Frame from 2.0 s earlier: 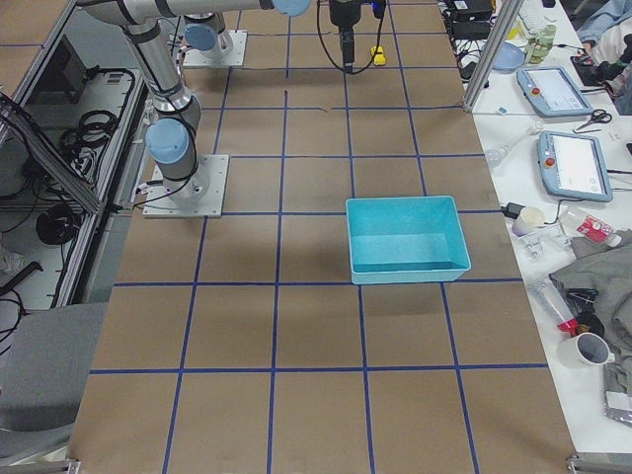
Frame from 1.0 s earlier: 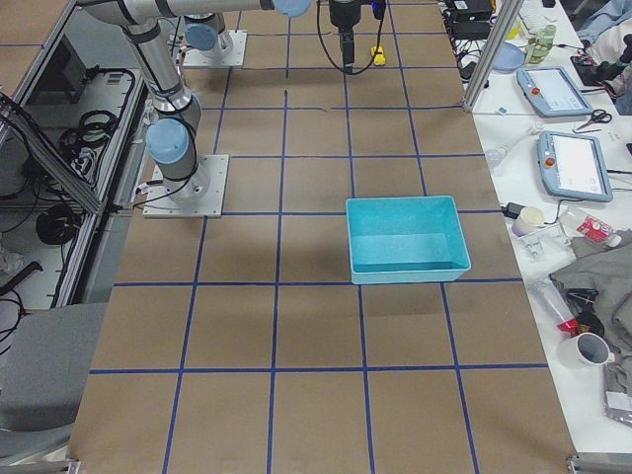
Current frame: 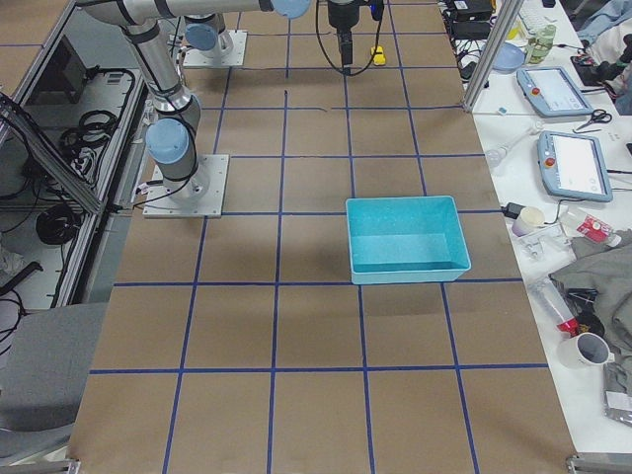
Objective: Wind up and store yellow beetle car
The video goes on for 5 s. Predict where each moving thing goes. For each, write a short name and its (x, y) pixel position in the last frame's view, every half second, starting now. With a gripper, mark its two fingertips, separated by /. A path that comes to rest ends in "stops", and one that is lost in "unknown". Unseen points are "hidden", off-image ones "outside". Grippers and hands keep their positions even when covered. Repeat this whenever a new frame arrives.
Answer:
robot's left gripper: outside outside outside outside outside (349, 3)/(368, 10) (357, 25)/(377, 28) (365, 39)/(385, 40) (368, 45)/(388, 46) (368, 49)/(388, 50) (369, 51)/(388, 51)

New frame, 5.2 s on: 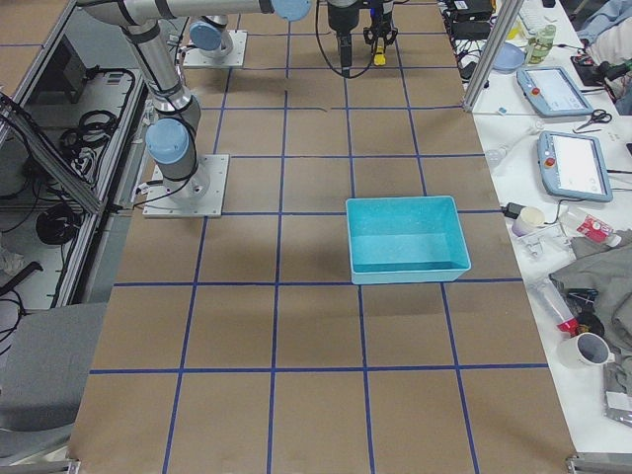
yellow toy beetle car: (379, 55) (378, 59) (376, 62) (375, 64) (374, 65) (374, 65) (373, 61) (372, 52) (372, 45) (371, 41) (370, 38)
robot's left gripper: (372, 52)/(386, 53) (376, 52)/(386, 52) (374, 57)/(384, 57) (369, 65)/(379, 66) (370, 66)/(380, 67) (370, 64)/(379, 65) (370, 57)/(380, 58) (369, 49)/(379, 50) (368, 43)/(377, 44) (367, 36)/(376, 37) (364, 32)/(373, 34)

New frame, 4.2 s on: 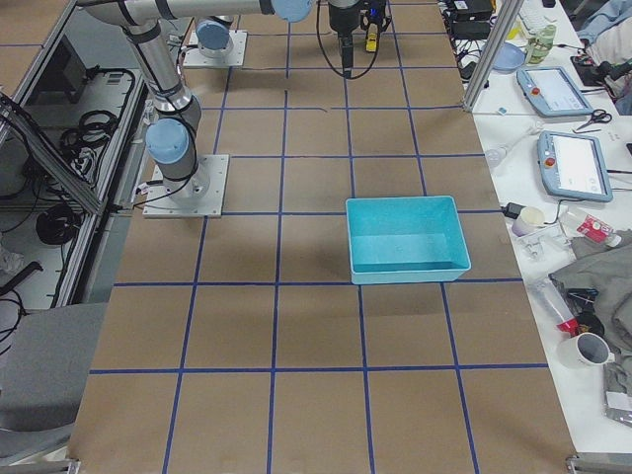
yellow toy beetle car: (371, 42) (370, 40) (369, 37) (368, 37) (369, 59) (369, 80) (369, 88) stops
robot's left gripper: (368, 40)/(377, 41) (366, 34)/(375, 36) (364, 30)/(373, 32) (363, 23)/(379, 24) (365, 17)/(384, 18) (365, 8)/(385, 12) outside/(381, 1) outside outside outside outside
robot's right gripper: (345, 57)/(347, 77) (345, 57)/(348, 77) (345, 57)/(348, 77) (345, 57)/(348, 77) (345, 58)/(348, 77) (345, 58)/(348, 77) (346, 58)/(348, 77) (345, 56)/(348, 76) (343, 55)/(348, 74) (357, 51)/(373, 66) (361, 70)/(384, 73)

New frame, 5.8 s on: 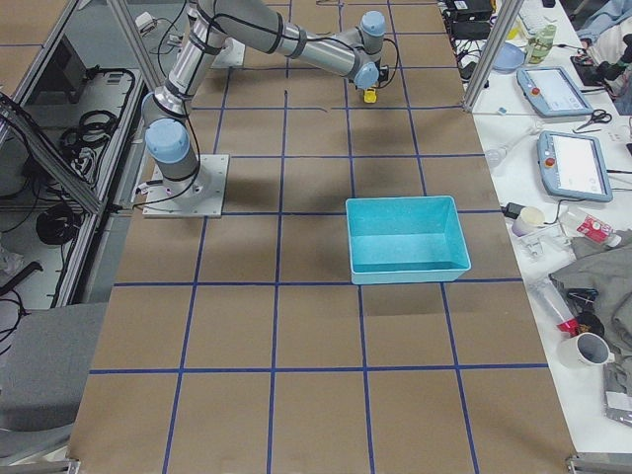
yellow toy beetle car: (369, 92) (369, 89) (374, 106) (385, 138) (395, 170) (398, 201) (397, 231) (398, 236) (400, 240) stops
robot's right gripper: (357, 87)/(379, 87) (362, 91)/(373, 90) (369, 82)/(380, 82) (386, 100)/(399, 103) (397, 158)/(411, 163) (391, 208)/(405, 214) (391, 226)/(405, 232) (396, 240)/(411, 242) (395, 238)/(412, 240) (390, 200)/(420, 207) (380, 115)/(405, 129)

